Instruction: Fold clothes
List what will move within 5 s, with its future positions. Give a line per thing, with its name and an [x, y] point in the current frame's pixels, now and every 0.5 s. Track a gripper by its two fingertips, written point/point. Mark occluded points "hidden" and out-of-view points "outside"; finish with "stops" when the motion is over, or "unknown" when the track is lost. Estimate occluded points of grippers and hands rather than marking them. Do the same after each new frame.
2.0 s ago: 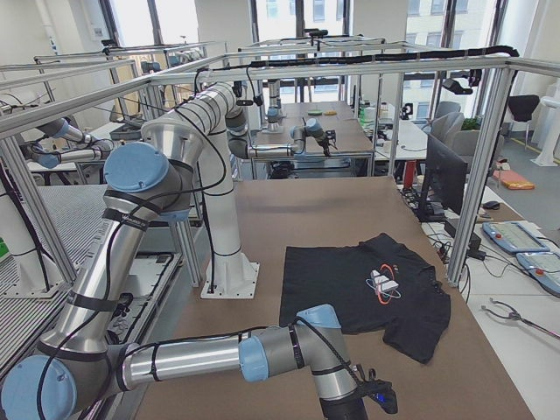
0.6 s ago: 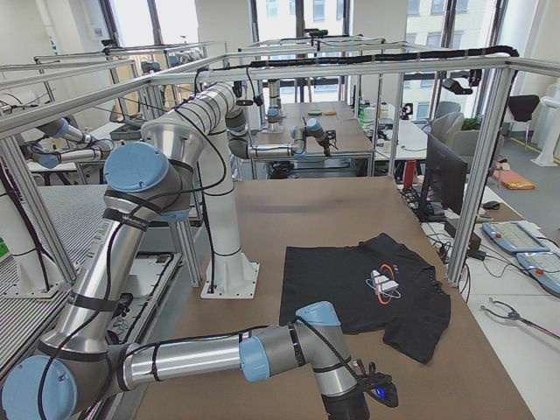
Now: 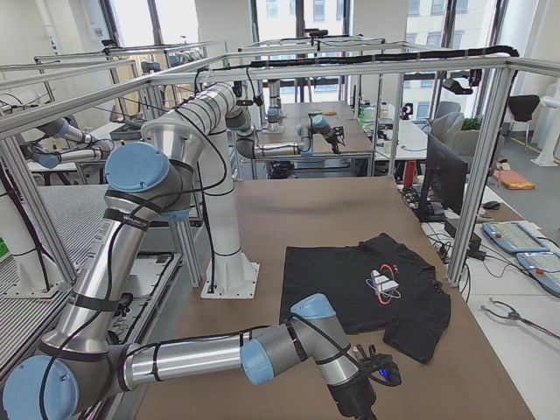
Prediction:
left gripper: [339, 155]/[339, 153] [348, 165]/[348, 163] [357, 176]/[357, 173] [366, 190]/[366, 187] [372, 204]/[372, 201] [374, 217]/[374, 214] [377, 230]/[377, 227] [379, 236]/[379, 234] [381, 236]/[381, 233] stops
right gripper: outside outside outside outside [442, 410]/[444, 404] [432, 395]/[433, 390] [421, 380]/[422, 375] [416, 372]/[417, 368] stops

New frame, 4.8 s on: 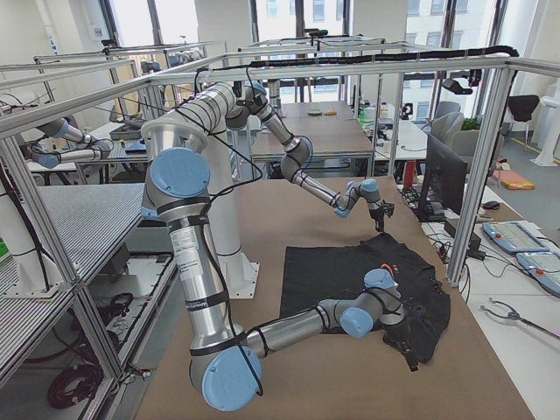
left gripper: [382, 234]/[382, 233] [384, 231]/[384, 230] [384, 240]/[384, 239] [383, 252]/[383, 251] [383, 258]/[383, 256] stops
right gripper: [415, 371]/[416, 367] [414, 372]/[415, 367] [413, 371]/[414, 367] [413, 371]/[414, 367] [412, 370]/[413, 366] [414, 366]/[415, 362] [420, 356]/[421, 352] [425, 355]/[427, 351] [428, 362]/[431, 358] [428, 364]/[431, 361] [424, 354]/[425, 352]

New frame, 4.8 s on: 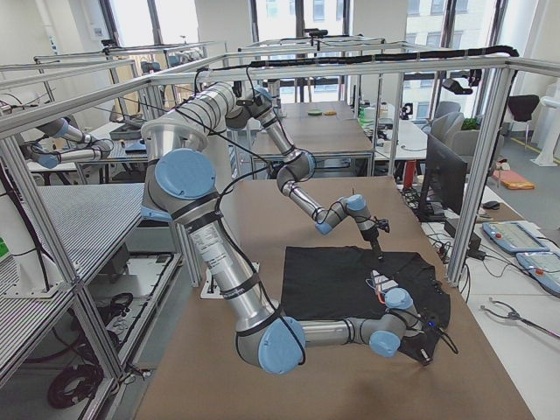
left gripper: [382, 262]/[382, 259] [382, 261]/[382, 258] [383, 260]/[383, 257] [384, 259]/[384, 256] [383, 258]/[383, 255] [382, 257]/[382, 254] [367, 254]/[367, 252] [338, 250]/[338, 247] [314, 246]/[312, 244] [299, 245]/[296, 244] [295, 247]/[292, 245]
right gripper: [427, 364]/[429, 362] [419, 339]/[420, 338] [411, 315]/[412, 313] [402, 292]/[403, 291] [393, 286]/[395, 284] [384, 280]/[386, 277] [362, 281]/[364, 279] [326, 290]/[329, 288] [298, 302]/[302, 300] [283, 315]/[288, 313] [281, 325]/[285, 323]

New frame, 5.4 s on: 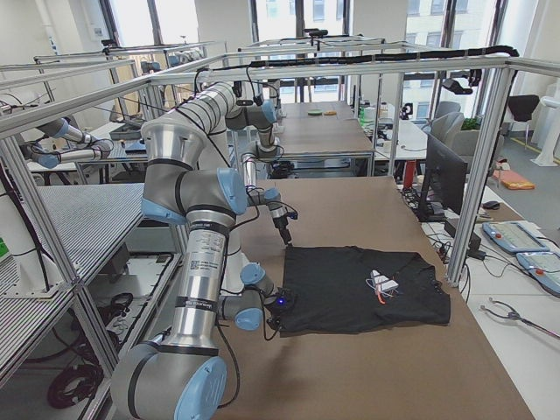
black printed T-shirt: [362, 290] [362, 290] [362, 290] [362, 289] [361, 289] [360, 288] [359, 288] [360, 287] [361, 286] [360, 283] [356, 279]
left gripper: [291, 248]/[289, 246] [290, 247]/[288, 246] [289, 247]/[287, 246] [288, 245]/[287, 245] [289, 242]/[288, 241] [289, 238]/[288, 237] [291, 235]/[290, 234] [294, 232]/[293, 231] [298, 229]/[297, 229] [296, 223]/[295, 222] [292, 216]/[291, 215]
right gripper: [279, 333]/[283, 331] [280, 333]/[283, 331] [280, 333]/[283, 331] [280, 334]/[282, 332] [279, 335]/[281, 334] [278, 337]/[280, 335] [278, 335]/[280, 333] [283, 323]/[284, 321] [287, 310]/[289, 308] [288, 301]/[290, 300] [287, 296]/[289, 294]

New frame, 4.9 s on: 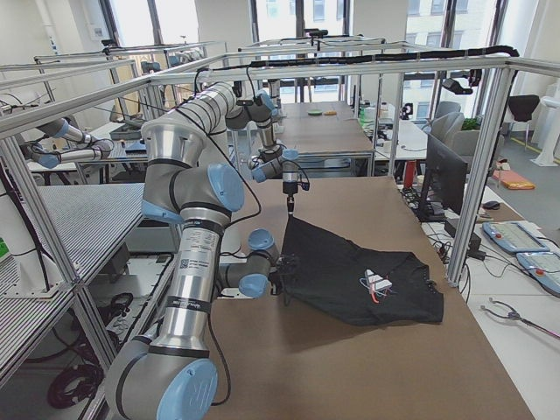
black printed T-shirt: [357, 279] [350, 281] [342, 282] [335, 283] [345, 285] [357, 286] [359, 286] stops
left gripper: [291, 216]/[291, 215] [294, 216]/[293, 215] [296, 216]/[295, 215] [298, 216]/[297, 215] [329, 216]/[328, 215] [363, 215]/[362, 214] [371, 220]/[370, 219] [378, 225]/[376, 223] [384, 229]/[381, 227] [367, 225]/[364, 223] [347, 233]/[344, 233]
right gripper: [288, 296]/[290, 294] [283, 295]/[285, 294] [278, 295]/[280, 293] [273, 295]/[274, 293] [308, 295]/[310, 293] [349, 295]/[351, 293] [365, 302]/[367, 300] [379, 309]/[382, 307] [392, 315]/[395, 313] [390, 315]/[394, 313] [387, 315]/[392, 313]

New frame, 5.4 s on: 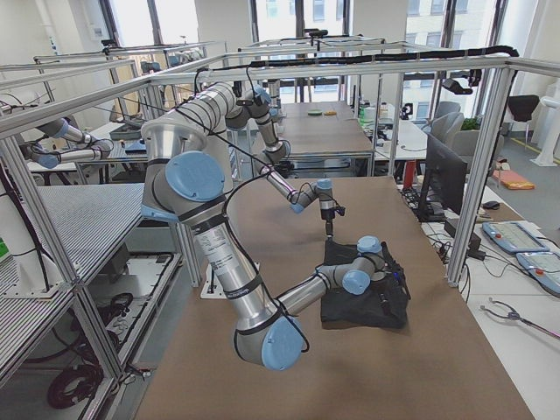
black printed T-shirt: [363, 286] [363, 286] [364, 286] [370, 283] [377, 280] [384, 277] stops
left gripper: [332, 240]/[328, 240] [331, 242]/[329, 242] [333, 244]/[332, 243] [356, 240]/[355, 239] [379, 237]/[378, 236] [402, 233]/[402, 232] [403, 229]/[401, 229] [403, 225]/[400, 225] [402, 221]/[399, 222] stops
right gripper: [385, 315]/[389, 313] [385, 315]/[389, 314] [384, 316]/[388, 314] [383, 316]/[388, 315] [382, 317]/[387, 315] [382, 318]/[386, 316] [382, 317]/[386, 316] [382, 317]/[385, 315] [382, 316]/[384, 314] [374, 307]/[377, 305] [367, 298]/[370, 296]

